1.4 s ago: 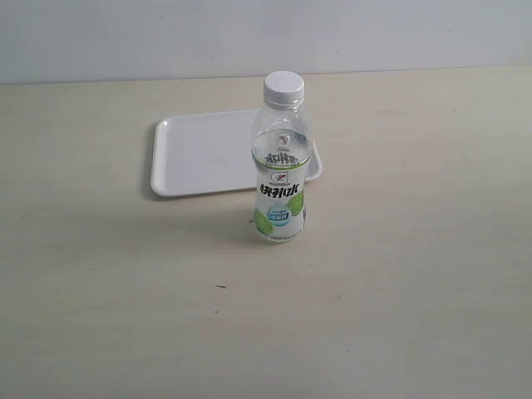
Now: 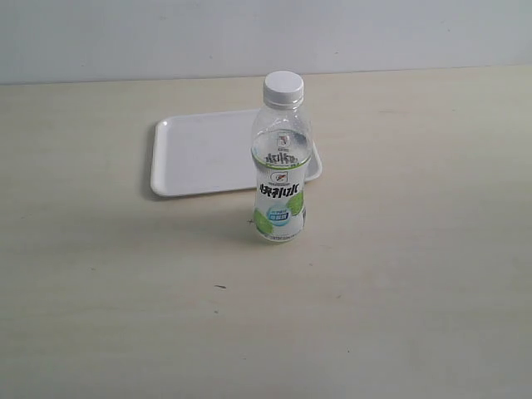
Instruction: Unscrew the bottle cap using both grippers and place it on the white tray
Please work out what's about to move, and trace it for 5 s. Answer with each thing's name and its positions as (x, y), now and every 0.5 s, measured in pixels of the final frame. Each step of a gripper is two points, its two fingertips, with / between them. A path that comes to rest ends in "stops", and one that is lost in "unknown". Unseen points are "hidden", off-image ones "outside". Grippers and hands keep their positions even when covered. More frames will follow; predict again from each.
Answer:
robot's right gripper: outside outside outside outside outside (403, 195)/(407, 192) (318, 257)/(338, 218) (281, 219)/(307, 173) (270, 195)/(306, 154) (272, 210)/(305, 166) (263, 211)/(294, 166)

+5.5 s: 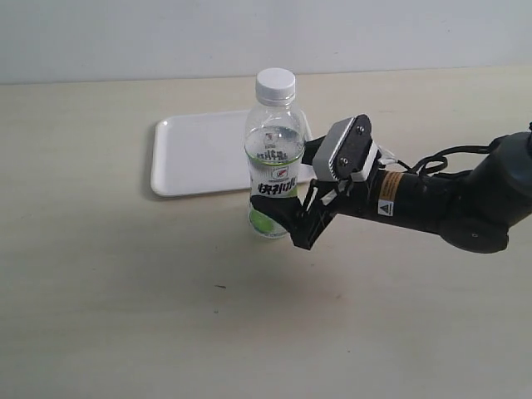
white bottle cap: (275, 84) (275, 84) (275, 84) (275, 84) (275, 84) (273, 83) (264, 81) (262, 86) (260, 90) (257, 96) (254, 101)
robot's left gripper: outside outside outside outside outside outside outside outside outside/(88, 0) (221, 67)/(221, 67) (253, 22)/(251, 84)
robot's right gripper: (254, 200)/(284, 153) (251, 208)/(280, 163) (247, 208)/(275, 162) (245, 203)/(272, 158) (248, 203)/(268, 169) (247, 200)/(267, 167) (246, 206)/(262, 169) (247, 208)/(263, 172) (248, 210)/(265, 174) stops

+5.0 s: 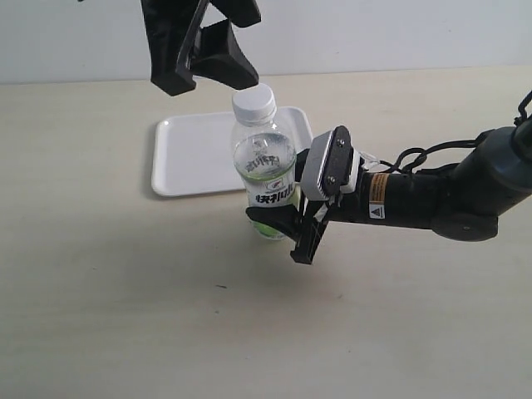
robot's left gripper: (253, 22)/(251, 84) (251, 40)/(249, 104) (262, 56)/(258, 121) (249, 76)/(247, 135) (247, 81)/(246, 133) (255, 87)/(256, 135) (256, 91)/(257, 131) (245, 96)/(268, 125) (252, 103)/(285, 121) (242, 97)/(277, 122) (235, 76)/(259, 123)

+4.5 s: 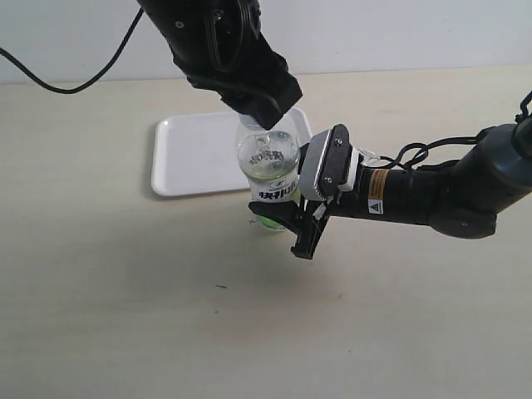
robot's left gripper: (242, 97)/(277, 122) (235, 76)/(259, 123) (251, 60)/(242, 119) (265, 73)/(257, 131) (269, 78)/(262, 135) (268, 86)/(262, 128) (266, 84)/(270, 124) (256, 90)/(280, 117) (252, 93)/(284, 113) (250, 86)/(294, 114) (235, 30)/(239, 90)

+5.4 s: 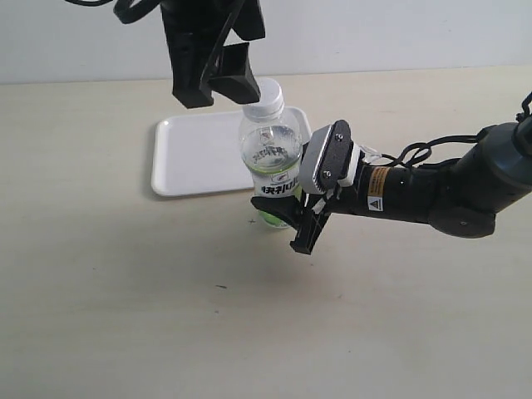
robot's left gripper: (257, 39)/(251, 100) (269, 59)/(265, 116) (274, 72)/(270, 123) (274, 78)/(271, 119) (272, 79)/(273, 118) (264, 78)/(286, 107) (261, 80)/(289, 104) (261, 71)/(299, 101) (265, 57)/(284, 103) (274, 51)/(275, 106) (271, 72)/(271, 123)

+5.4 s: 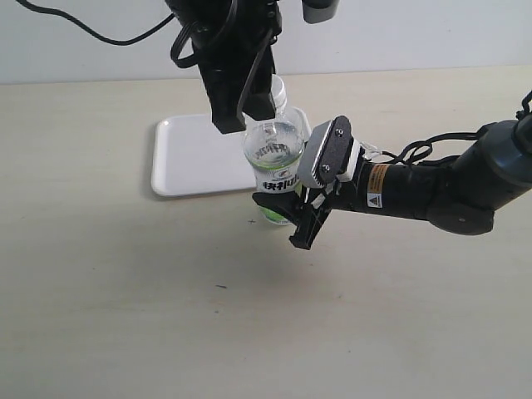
white bottle cap: (265, 91) (266, 90) (263, 89) (255, 74) (220, 32) (192, 53) (196, 141) (219, 149) (226, 150) stops
robot's left gripper: (271, 79)/(271, 118) (263, 82)/(279, 114) (254, 90)/(287, 107) (248, 73)/(284, 88) (199, 3)/(230, 30) (201, 56)/(220, 79) (201, 133)/(213, 154) (224, 138)/(237, 156) (222, 133)/(245, 163) (196, 107)/(197, 108) (145, 11)/(145, 12)

